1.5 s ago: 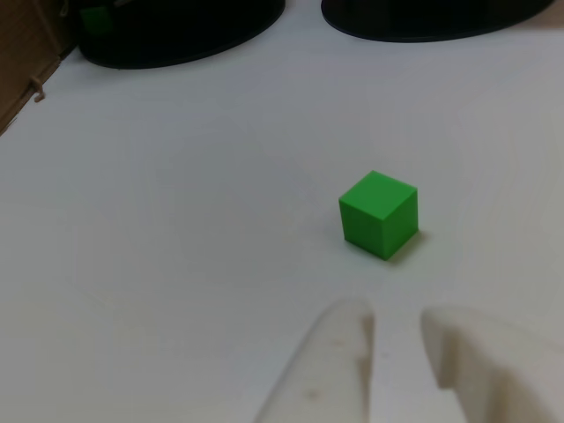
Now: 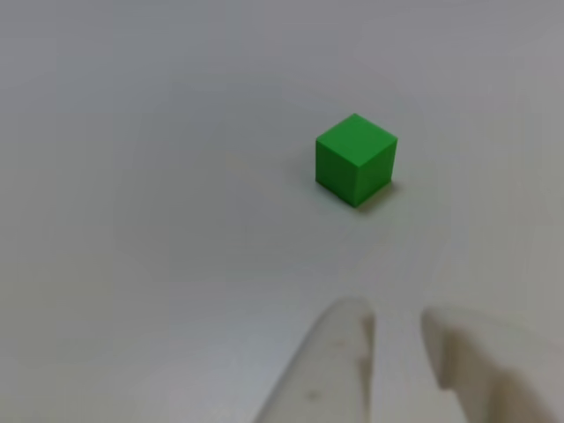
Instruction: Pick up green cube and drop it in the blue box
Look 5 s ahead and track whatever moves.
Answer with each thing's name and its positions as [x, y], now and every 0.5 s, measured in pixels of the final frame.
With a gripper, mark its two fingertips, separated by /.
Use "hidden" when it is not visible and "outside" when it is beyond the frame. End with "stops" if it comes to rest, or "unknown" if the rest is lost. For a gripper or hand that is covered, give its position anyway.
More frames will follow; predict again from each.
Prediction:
green cube: [356, 160] [353, 187] [350, 215] [348, 264] [346, 218] [338, 229] [299, 288] [284, 307] [299, 283] [321, 267] [341, 266]
white robot gripper: [360, 303]/[430, 312] [360, 303]/[430, 312] [360, 303]/[430, 312] [360, 303]/[430, 312] [360, 303]/[430, 312] [360, 303]/[430, 312] [360, 303]/[430, 312] [360, 303]/[430, 312] [360, 303]/[510, 308] [360, 303]/[562, 306] [360, 303]/[562, 307]

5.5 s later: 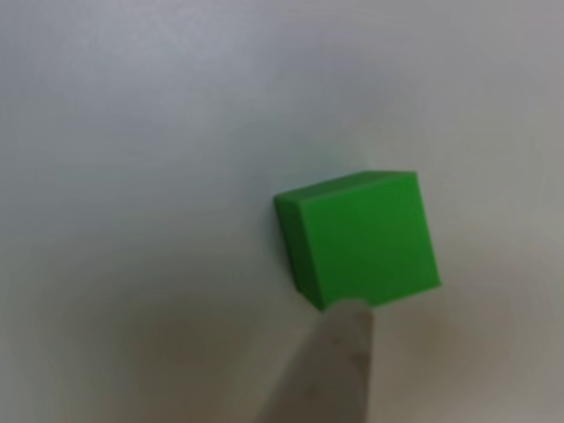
green cube: [356, 241] [395, 228] [437, 246] [494, 320] [516, 350] [516, 350] [493, 351] [478, 352] stops
white robot gripper: [360, 303]/[562, 308] [360, 303]/[562, 308] [360, 303]/[562, 308] [360, 303]/[562, 308] [360, 303]/[562, 308] [360, 303]/[562, 307] [359, 303]/[545, 306] [358, 303]/[532, 305] stops

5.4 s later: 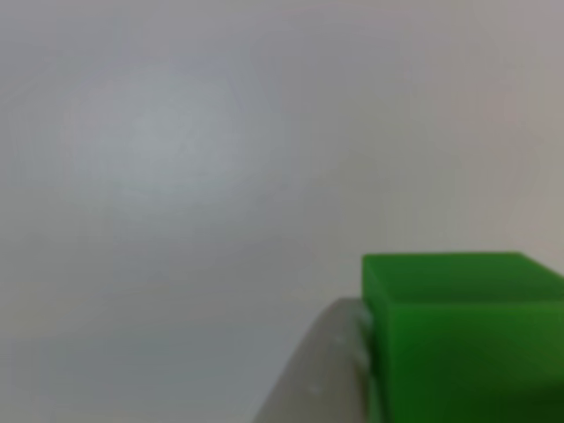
green cube: [478, 350] [478, 350] [478, 350] [478, 350] [478, 350] [478, 350] [478, 350] [380, 309] [347, 295] [339, 300] [322, 303]
white robot gripper: [358, 303]/[532, 305] [358, 303]/[532, 305] [358, 303]/[532, 305] [358, 303]/[532, 305] [358, 303]/[532, 305] [358, 303]/[532, 305] [358, 303]/[532, 305] [359, 303]/[552, 303] [360, 303]/[560, 302] [360, 303]/[562, 302] [360, 303]/[553, 303]

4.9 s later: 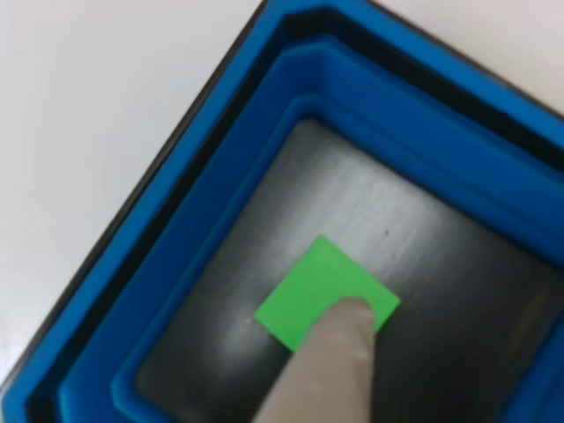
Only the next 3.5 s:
green cube: [327, 307] [300, 287] [306, 209] [312, 156] [319, 99] [384, 81] hidden hidden
white robot gripper: [360, 303]/[562, 302] [360, 303]/[509, 306] [360, 303]/[465, 309] [360, 303]/[448, 310] stops

